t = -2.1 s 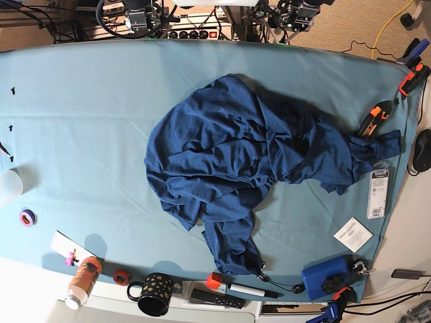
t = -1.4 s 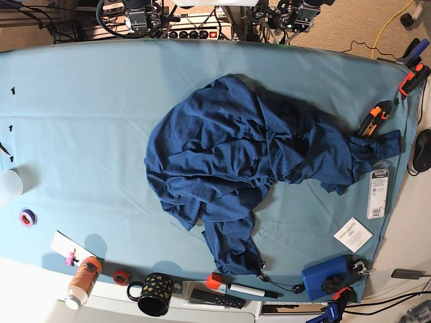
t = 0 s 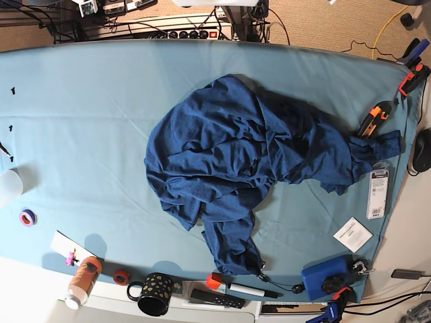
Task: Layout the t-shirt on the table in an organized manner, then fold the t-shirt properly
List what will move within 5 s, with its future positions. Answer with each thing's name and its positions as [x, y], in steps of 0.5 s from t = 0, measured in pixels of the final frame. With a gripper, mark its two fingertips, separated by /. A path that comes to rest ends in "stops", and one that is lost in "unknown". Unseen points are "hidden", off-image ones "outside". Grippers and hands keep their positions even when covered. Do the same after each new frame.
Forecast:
dark blue t-shirt: [248, 160] [248, 160] [248, 160] [248, 160] [248, 160] [248, 160] [248, 160] [248, 160] [248, 160] [246, 160] [227, 159]
robot's left gripper: outside [304, 21]/[303, 21] [313, 82]/[312, 82] [297, 99]/[292, 94] [316, 135]/[300, 125] [314, 138]/[298, 129] [315, 144]/[298, 134] stops
robot's right gripper: outside [103, 39]/[103, 39] [100, 97]/[100, 98] [109, 140]/[96, 143] [161, 129]/[138, 137] [213, 145]/[193, 153] [243, 168]/[222, 177] [242, 163]/[223, 171] [233, 167]/[233, 168] [192, 176]/[191, 176] [109, 130]/[109, 130]

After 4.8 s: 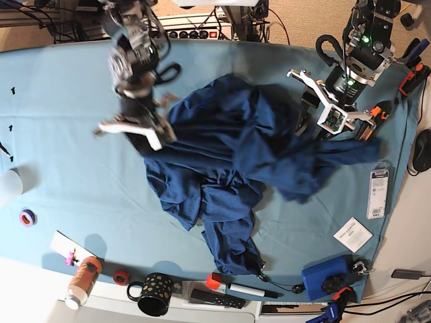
dark blue t-shirt: [234, 160] [215, 157] [215, 157] [216, 157] [216, 157] [216, 156] [224, 151] [226, 145] [217, 137] [214, 133] [214, 131]
robot's left gripper: [315, 146]/[298, 136] [314, 145]/[297, 136] [289, 149]/[272, 134] [238, 154]/[219, 136] [236, 149]/[230, 145] [305, 179]/[304, 179] [357, 130]/[356, 130] [377, 96]/[377, 96] [377, 92]/[376, 91] [377, 93]/[376, 92] [382, 96]/[371, 90]
robot's right gripper: [141, 148]/[140, 148] [105, 119]/[104, 120] [114, 117]/[114, 117] [124, 117]/[123, 117] [124, 117]/[123, 117] [123, 127]/[122, 127] [119, 133]/[119, 133] [100, 114]/[99, 114] [53, 96]/[52, 96] [79, 102]/[78, 102] [92, 120]/[73, 124]

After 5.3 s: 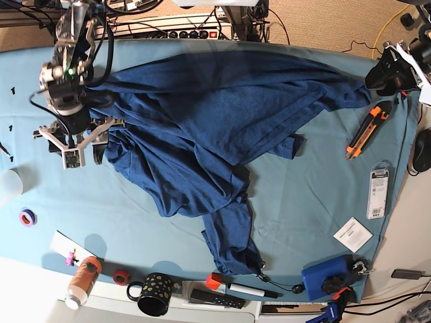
dark blue t-shirt: [214, 130] [214, 130] [214, 130] [214, 130] [214, 130] [214, 130] [214, 130] [215, 130] [218, 138] [221, 148] [231, 164]
robot's left gripper: [382, 97]/[372, 90] [382, 97]/[372, 91] [383, 100]/[372, 93] [390, 125]/[379, 119] [302, 148]/[291, 138] [276, 168]/[266, 159] [247, 172]/[236, 163] [238, 170]/[227, 164] [224, 166]/[223, 166] [279, 218]/[278, 217] [290, 226]/[289, 225]
robot's right gripper: [101, 153]/[80, 156] [126, 171]/[110, 170] [129, 161]/[117, 158] [125, 158]/[124, 158] [125, 158]/[124, 158] [125, 158]/[124, 158] [124, 158]/[123, 157] [130, 158]/[129, 158] [131, 160]/[130, 160] [79, 187]/[78, 186] [57, 184]/[56, 184]

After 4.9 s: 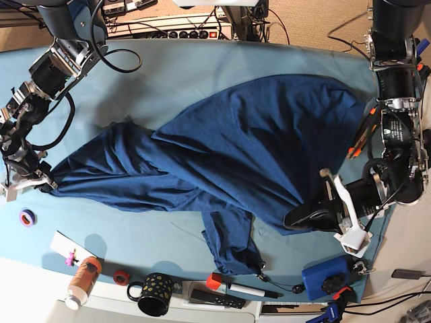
dark blue t-shirt: [233, 165] [224, 159] [211, 153] [188, 146] [186, 143] [188, 140] [190, 137] [194, 133] stops
robot's left gripper: [291, 230]/[290, 228] [286, 183]/[285, 182] [280, 107]/[279, 106] [316, 123]/[316, 122] [321, 103]/[320, 102] [320, 84]/[319, 83] [320, 85]/[319, 84] [321, 85]/[320, 84] [320, 84]/[320, 83] [320, 84]/[319, 83] [320, 88]/[319, 87]
robot's right gripper: [56, 186]/[55, 186] [60, 177]/[59, 176] [65, 141]/[64, 141] [25, 145]/[24, 144] [25, 145]/[25, 144] [26, 144]/[25, 143] [28, 140]/[28, 140] [40, 138]/[29, 134] [69, 120]/[64, 115] [78, 117]/[72, 113] [82, 119]/[81, 118]

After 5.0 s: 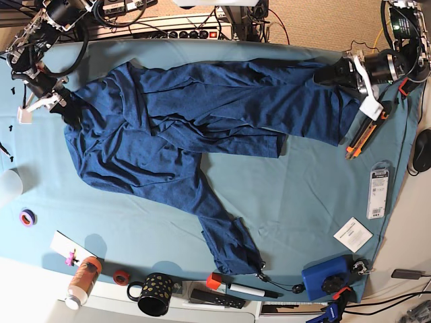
dark blue t-shirt: [196, 133] [205, 143] [259, 178] [267, 232] [268, 251] [264, 271] [237, 280] [232, 284] [221, 272] [210, 260] [221, 225]
robot's left gripper: [320, 88]/[319, 87] [333, 156]/[332, 155] [393, 259]/[392, 258] [429, 295]/[428, 294] outside outside outside outside outside outside [367, 273]/[367, 273]
robot's right gripper: [82, 119]/[81, 118] [64, 155]/[63, 155] [79, 190]/[78, 190] [72, 276]/[70, 276] [84, 279]/[83, 279] outside outside outside outside [22, 296]/[20, 295] [58, 255]/[57, 255]

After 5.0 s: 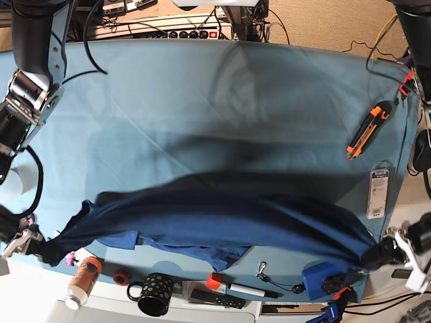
dark blue t-shirt: [221, 225] [218, 213] [213, 203] [209, 194] [206, 185] [205, 176] stops
robot's left gripper: [367, 273]/[367, 273] [381, 237]/[380, 236] [367, 187]/[366, 187] [348, 144]/[347, 144] [349, 139]/[348, 139] [349, 126]/[348, 126] [353, 136]/[348, 134] [352, 166]/[344, 164] [343, 166]/[334, 164] [343, 165]/[333, 163] [331, 162]/[327, 162]
robot's right gripper: [58, 255]/[57, 255] [81, 219]/[80, 219] [99, 173]/[98, 173] [110, 118]/[109, 118] [82, 117]/[81, 117] [74, 118]/[74, 118] stops

